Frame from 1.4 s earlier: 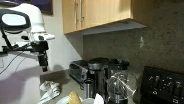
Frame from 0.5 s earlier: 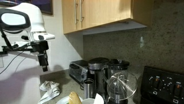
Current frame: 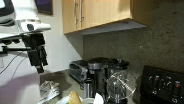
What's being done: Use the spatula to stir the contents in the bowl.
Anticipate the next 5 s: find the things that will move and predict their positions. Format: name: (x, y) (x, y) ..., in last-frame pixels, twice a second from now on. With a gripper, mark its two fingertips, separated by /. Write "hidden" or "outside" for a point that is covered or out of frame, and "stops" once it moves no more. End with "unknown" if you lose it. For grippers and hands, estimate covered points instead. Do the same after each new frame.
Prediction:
gripper: (41, 72)/(45, 66) (41, 73)/(45, 66) (42, 73)/(49, 65) (41, 75)/(53, 64) (24, 94)/(48, 71) (22, 94)/(48, 71) (23, 94)/(48, 71) (60, 90)/(66, 74) (83, 103)/(81, 87) outside/(94, 96) outside/(101, 95)

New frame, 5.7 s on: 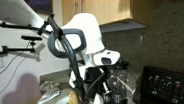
white spatula with black handle: hidden hidden (102, 102) (100, 90) (97, 70) (88, 53) (80, 64) (82, 74) (88, 84) (91, 92) (92, 96)
gripper: outside/(106, 101) (107, 103)/(107, 102) (101, 94)/(101, 93) (101, 70)/(101, 70) (99, 43)/(99, 43) (89, 33)/(89, 33) (84, 47)/(83, 46) (84, 58)/(84, 58) (90, 70)/(89, 69) (94, 78)/(94, 78) (97, 85)/(96, 85)

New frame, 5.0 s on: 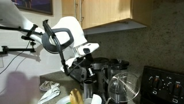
white spatula with black handle: (92, 96) (91, 95) (89, 95) (89, 95) (89, 94) (87, 94) (87, 95) (86, 94) (84, 93) (87, 92) (86, 90)
gripper: (97, 85)/(96, 85) (95, 84)/(95, 83) (87, 84)/(87, 83) (89, 86)/(89, 86) (90, 82)/(90, 82) (80, 84)/(80, 83) (86, 82)/(86, 82) (83, 81)/(83, 80) (81, 82)/(81, 82) (84, 80)/(84, 80) (81, 79)/(80, 78)

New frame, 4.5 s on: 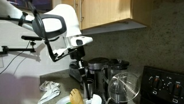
white spatula with black handle: (87, 92) (86, 90) (85, 88) (86, 81) (90, 70) (89, 77) (89, 84) (89, 92) (88, 99) (83, 101) (78, 102)
gripper: (84, 80)/(84, 80) (80, 79)/(80, 79) (79, 79)/(79, 79) (81, 65)/(81, 65) (85, 43)/(85, 43) (86, 43)/(85, 43) (88, 59)/(88, 58) (86, 70)/(86, 70) (89, 85)/(89, 84) (86, 94)/(86, 93) (85, 96)/(84, 89)

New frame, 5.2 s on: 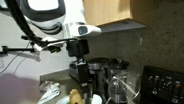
gripper: (86, 93)/(84, 84) (83, 78)/(80, 72) (61, 67)/(57, 63) stops

